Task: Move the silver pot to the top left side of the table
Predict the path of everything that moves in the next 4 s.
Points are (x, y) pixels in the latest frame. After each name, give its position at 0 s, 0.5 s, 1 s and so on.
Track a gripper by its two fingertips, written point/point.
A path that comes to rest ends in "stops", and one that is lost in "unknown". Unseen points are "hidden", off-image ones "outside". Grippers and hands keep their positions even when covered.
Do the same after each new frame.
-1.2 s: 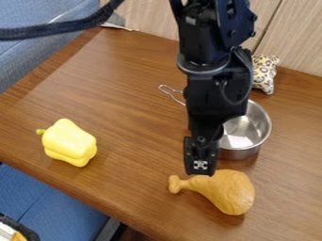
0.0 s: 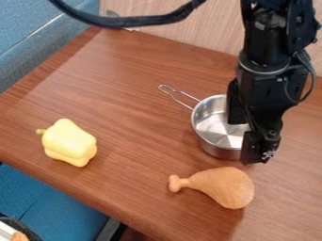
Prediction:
silver pot with wire handle: (230, 126) (230, 126) (228, 125) (207, 108) (186, 91) (165, 66) (144, 35) (148, 42) (155, 51)
black robot gripper: (251, 163)/(236, 123) (248, 169)/(234, 132) (242, 165)/(235, 150) (222, 144)/(217, 131) (202, 122)/(198, 113) (183, 93)/(180, 86) (166, 59)/(163, 52) (169, 64)/(166, 57) (175, 72)/(171, 66)

